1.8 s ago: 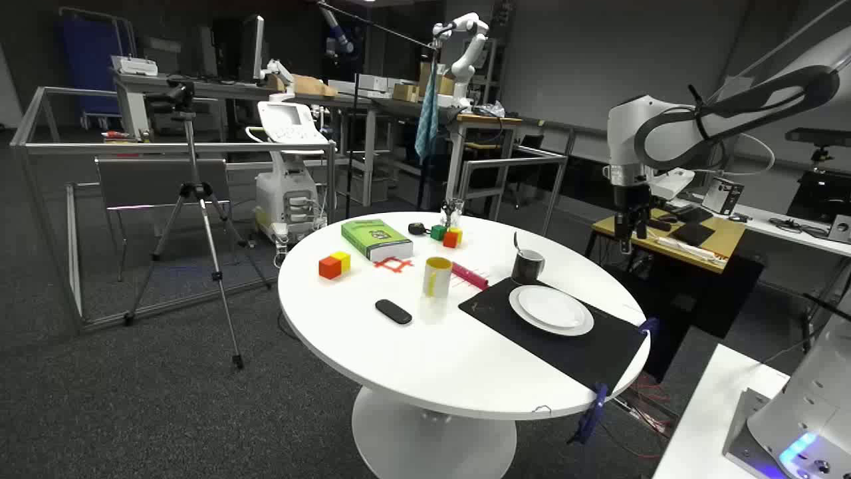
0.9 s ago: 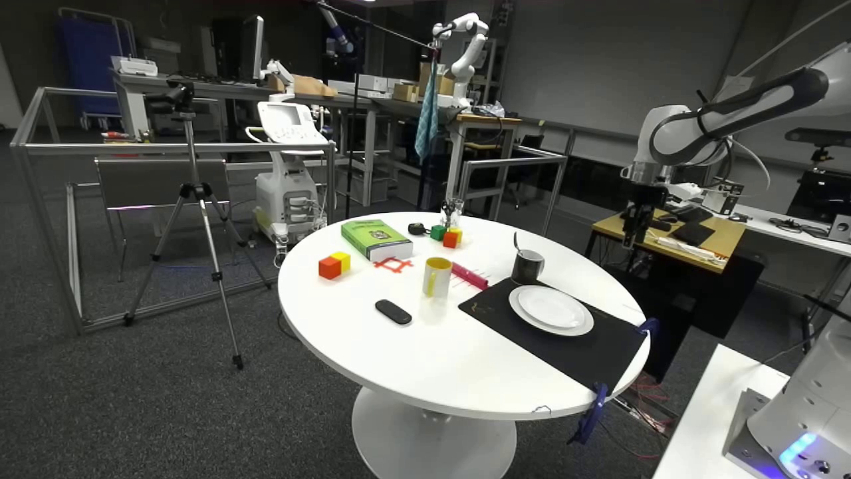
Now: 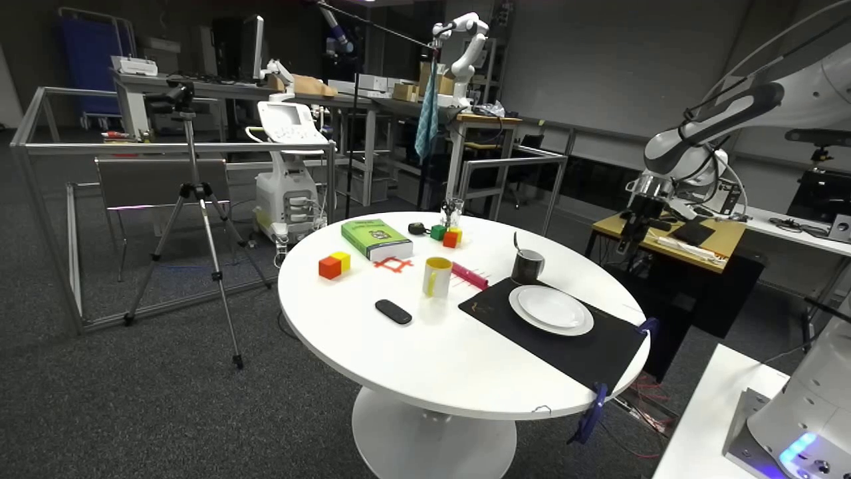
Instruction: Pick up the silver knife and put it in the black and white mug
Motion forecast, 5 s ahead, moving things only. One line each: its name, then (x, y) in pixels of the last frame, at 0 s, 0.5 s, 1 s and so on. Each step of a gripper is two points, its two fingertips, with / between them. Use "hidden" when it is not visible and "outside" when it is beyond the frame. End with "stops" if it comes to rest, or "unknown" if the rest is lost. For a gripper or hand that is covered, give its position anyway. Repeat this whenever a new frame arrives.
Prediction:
gripper: (629, 254)/(620, 254) (627, 263)/(620, 265) (628, 272)/(621, 276) (625, 273)/(619, 277) (622, 281)/(616, 285) (616, 284)/(609, 289) (609, 286)/(602, 292) (604, 288)/(597, 294) (597, 289)/(589, 295) (593, 290)/(584, 297) (591, 292)/(583, 299)

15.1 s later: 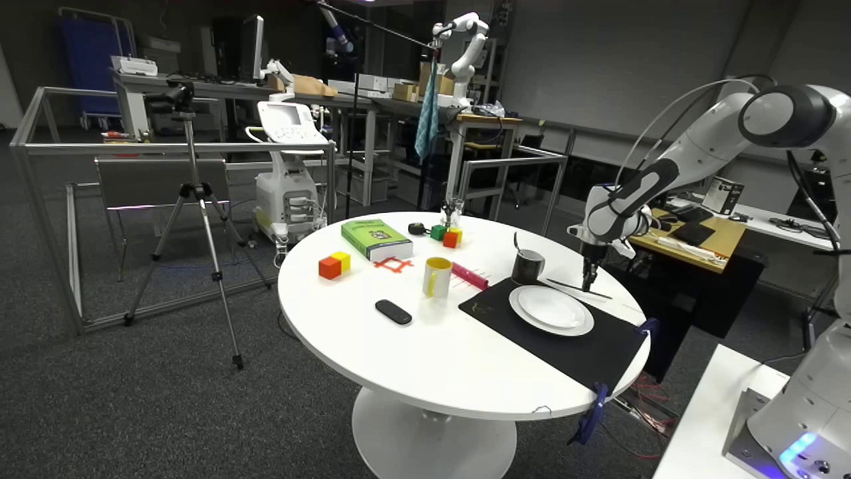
silver knife: (580, 289) (584, 280) (583, 267) (579, 253) (574, 246) (573, 246) (568, 244) (558, 240) (548, 233) (539, 226) (530, 221)
gripper: (585, 289)/(585, 291) (591, 281)/(592, 283) (591, 271)/(591, 273) (588, 253)/(588, 255) (578, 245)/(578, 247) (578, 245)/(578, 247) (574, 249)/(573, 251) (566, 244)/(565, 246) (559, 238)/(558, 240) (547, 232)/(546, 234) (534, 223)/(533, 225)

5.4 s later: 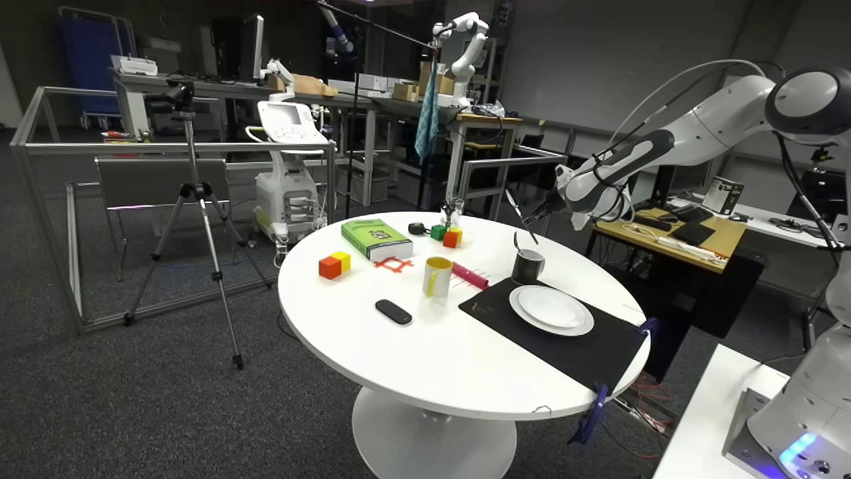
silver knife: (523, 217) (520, 220) (516, 226) (517, 231) (521, 236) (524, 240) (526, 244) (528, 248) (524, 249) stops
gripper: (526, 221)/(524, 223) (525, 224)/(523, 226) (518, 228)/(516, 229) (515, 229)/(514, 231) (521, 231)/(520, 233) (524, 234)/(523, 236) (523, 240)/(523, 242) (525, 241)/(525, 243) (527, 243)/(526, 246) (532, 239)/(530, 249) (535, 230)/(534, 242)

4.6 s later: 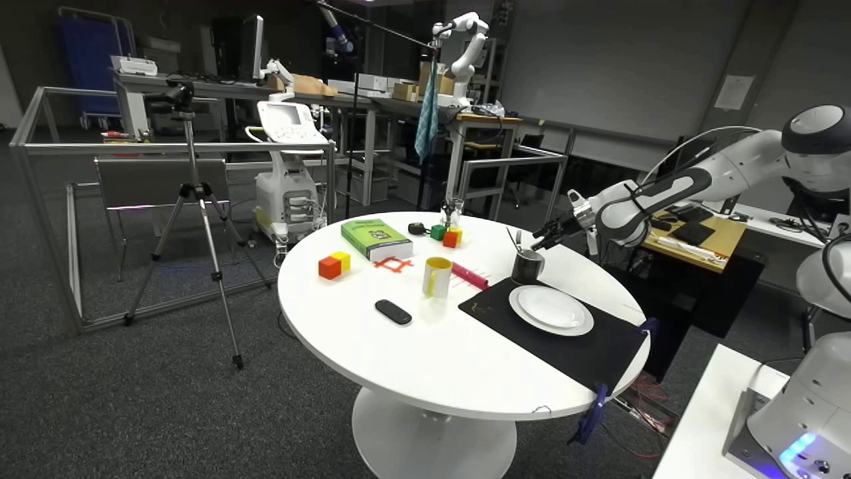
gripper: (533, 237)/(531, 249) (536, 227)/(535, 240) (545, 223)/(546, 234) (556, 224)/(559, 234) (567, 216)/(567, 228) (579, 221)/(577, 235) (585, 227)/(582, 240) (600, 237)/(597, 249) (607, 243)/(603, 254) stops

